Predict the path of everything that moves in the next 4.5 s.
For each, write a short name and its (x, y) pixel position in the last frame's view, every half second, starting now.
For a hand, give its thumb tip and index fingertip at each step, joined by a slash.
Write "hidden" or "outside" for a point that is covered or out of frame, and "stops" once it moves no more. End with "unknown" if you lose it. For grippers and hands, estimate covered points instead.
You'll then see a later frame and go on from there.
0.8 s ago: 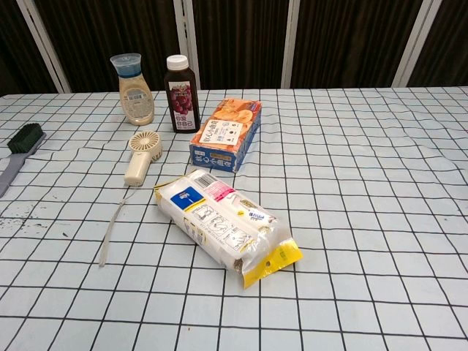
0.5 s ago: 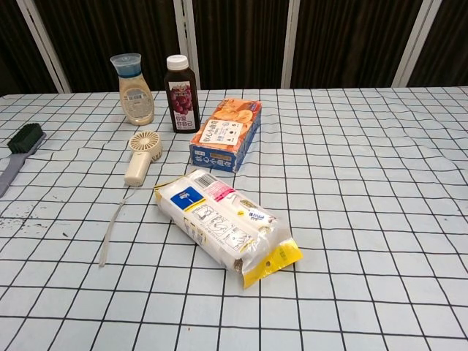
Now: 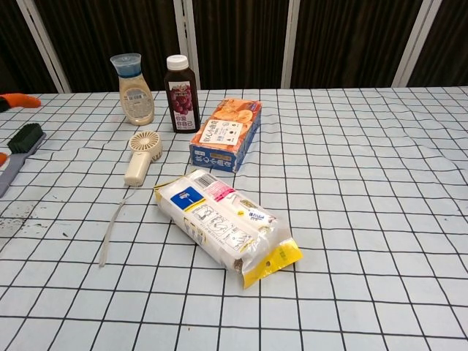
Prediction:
left robot hand: (6, 156)/(39, 103) (79, 170)/(107, 132) (110, 179)/(135, 148) (115, 179)/(140, 149) (118, 177)/(144, 146) (114, 182)/(140, 151) (115, 186)/(141, 152) (119, 175)/(144, 142) (111, 164)/(134, 124) (67, 156)/(88, 83)

